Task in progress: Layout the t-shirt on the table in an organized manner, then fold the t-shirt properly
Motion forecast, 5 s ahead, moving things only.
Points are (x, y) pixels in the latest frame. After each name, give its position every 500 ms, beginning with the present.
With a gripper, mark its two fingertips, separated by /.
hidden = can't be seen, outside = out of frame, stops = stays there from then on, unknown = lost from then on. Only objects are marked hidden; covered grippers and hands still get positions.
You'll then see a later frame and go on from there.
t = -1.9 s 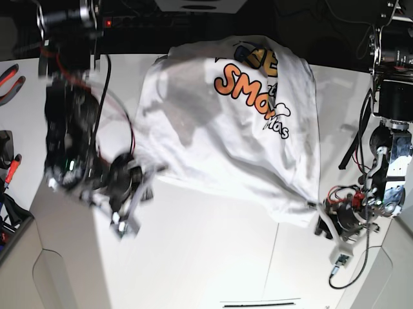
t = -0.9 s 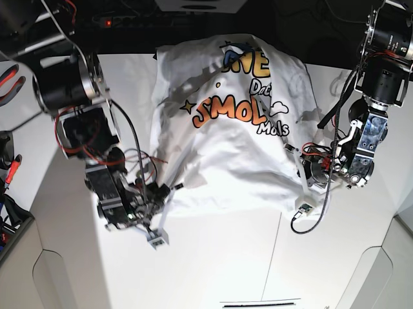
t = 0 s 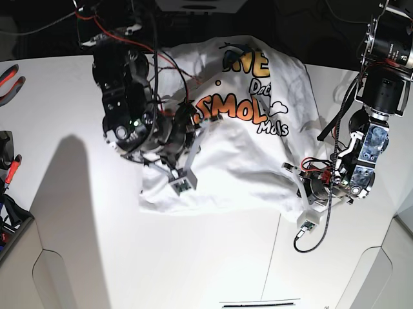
white printed t-shirt: (231, 131) (220, 138) (210, 144) (209, 150) (215, 154) (222, 154) (228, 148) (227, 145) stops
robot's left gripper: (300, 188)/(300, 188) (306, 182)/(306, 181) (315, 170)/(315, 170) (273, 213)/(273, 213) (270, 203)/(270, 203) (343, 179)/(342, 179) (344, 193)/(344, 193) (260, 227)/(259, 227) (272, 211)/(271, 211) (338, 206)/(337, 206) (336, 225)/(336, 225)
robot's right gripper: (191, 153)/(191, 153) (188, 145)/(188, 145) (166, 255)/(165, 255) (165, 203)/(165, 203) (135, 123)/(135, 123) (126, 127)/(126, 127) (108, 131)/(108, 131) (110, 158)/(110, 158) (115, 139)/(115, 139) (109, 139)/(108, 139) (108, 201)/(108, 201)

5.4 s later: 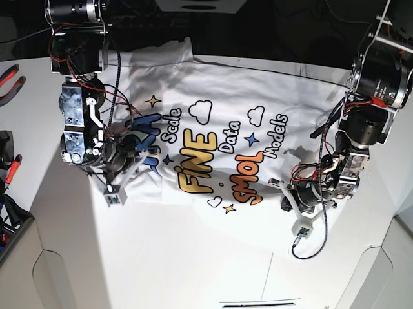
white printed t-shirt: (227, 143) (229, 144) (234, 145) (237, 145) stops
robot's left gripper: (287, 199)/(287, 199) (322, 183)/(321, 183) (340, 187)/(340, 187) (338, 217)/(336, 216) (345, 170)/(339, 168) (352, 188)/(345, 186) (365, 175)/(352, 172) (354, 163)/(342, 160) (355, 165)/(342, 162) (355, 164)/(342, 162) (412, 151)/(401, 155)
robot's right gripper: (132, 170)/(132, 170) (107, 170)/(107, 170) (71, 206)/(71, 206) (105, 192)/(105, 192) (93, 141)/(93, 141) (95, 167)/(85, 167) (70, 105)/(57, 103) (89, 82)/(81, 77) (117, 80)/(108, 75) (137, 78)/(127, 76) (131, 75)/(130, 75)

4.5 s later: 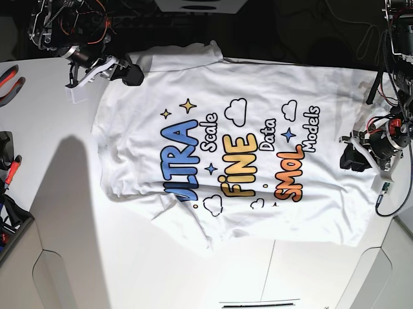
white printed t-shirt: (239, 147) (239, 147) (239, 147) (239, 147) (239, 147) (239, 149) (239, 178) (237, 183) stops
robot's left gripper: (355, 164)/(342, 162) (412, 151)/(401, 155) (410, 100)/(401, 106) (401, 94)/(393, 101) (395, 98)/(395, 99) (400, 115)/(400, 116) (406, 166)/(405, 167) (376, 171)/(375, 172) (396, 175)/(386, 179) (406, 162)/(400, 168) (405, 161)/(399, 167)
robot's right gripper: (137, 78)/(127, 76) (131, 75)/(130, 75) (130, 78)/(130, 78) (130, 78)/(130, 78) (131, 78)/(130, 78) (122, 91)/(121, 91) (116, 149)/(115, 149) (119, 172)/(118, 172) (104, 198)/(91, 196) (100, 117)/(87, 115) (123, 126)/(111, 121)

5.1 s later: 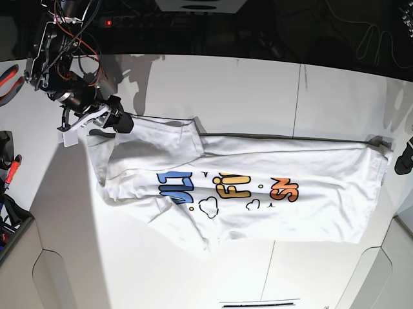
white printed t-shirt: (236, 184) (238, 186) (239, 187) (239, 187) (239, 187) (239, 187) (239, 182) (242, 160) (243, 146) stops
robot's left gripper: (405, 161)/(399, 167) (406, 162)/(399, 168) (406, 162)/(400, 168) (406, 163)/(400, 169) (379, 177)/(378, 177) (367, 167)/(366, 167) (369, 152)/(369, 152) (369, 132)/(368, 132) (382, 100)/(381, 100) (381, 128)/(371, 127) (382, 138)/(372, 137)
robot's right gripper: (127, 125)/(114, 119) (144, 116)/(144, 116) (147, 185)/(147, 185) (175, 192)/(164, 192) (135, 196)/(135, 196) (110, 187)/(110, 187) (113, 152)/(113, 152) (103, 112)/(102, 112) (101, 96)/(101, 96) (84, 158)/(71, 159) (142, 180)/(128, 177)

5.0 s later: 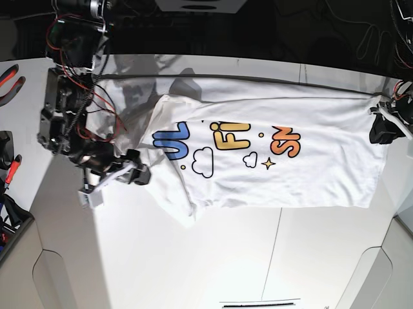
white printed t-shirt: (243, 143) (243, 143) (243, 143) (243, 143) (243, 143) (241, 146) (239, 152) (239, 153) (239, 153) (238, 152) (236, 149)
robot's left gripper: (382, 138)/(372, 137) (382, 138)/(372, 137) (382, 137)/(372, 136) (382, 137)/(372, 136) (382, 137)/(372, 136) (382, 137)/(372, 136) (382, 138)/(372, 137) (382, 137)/(371, 136) (382, 137)/(371, 136) (392, 166)/(381, 166) (382, 191)/(370, 193)
robot's right gripper: (142, 180)/(128, 177) (173, 176)/(160, 171) (158, 159)/(144, 154) (157, 169)/(143, 164) (173, 170)/(160, 165) (165, 183)/(165, 183) (156, 250)/(141, 248) (101, 232)/(82, 229) (126, 201)/(107, 196) (130, 193)/(129, 193) (120, 170)/(119, 170)

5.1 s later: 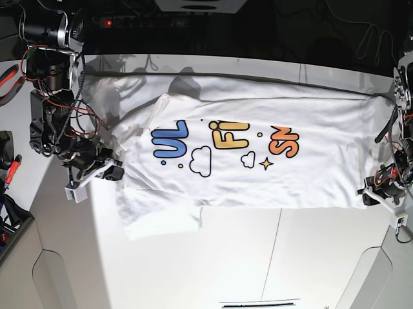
white printed t-shirt: (235, 148) (228, 147) (226, 145) (225, 145) (224, 145) (224, 145) (224, 145) (224, 145) (223, 145) (222, 147) (223, 152)
robot's left gripper: (379, 195)/(367, 197) (365, 190)/(356, 191) (368, 198)/(368, 198) (365, 188)/(355, 190) (357, 202)/(347, 204) (355, 197)/(344, 198) (353, 185)/(343, 187) (339, 185)/(338, 186) (335, 189)/(334, 189) (336, 192)/(335, 193) (350, 199)/(349, 199)
robot's right gripper: (115, 166)/(114, 166) (105, 165)/(104, 165) (104, 168)/(103, 168) (104, 168)/(103, 168) (104, 168)/(103, 167) (104, 168)/(103, 167) (104, 168)/(103, 168) (104, 168)/(104, 168) (106, 168)/(105, 168) (108, 171)/(107, 171) (104, 193)/(104, 193)

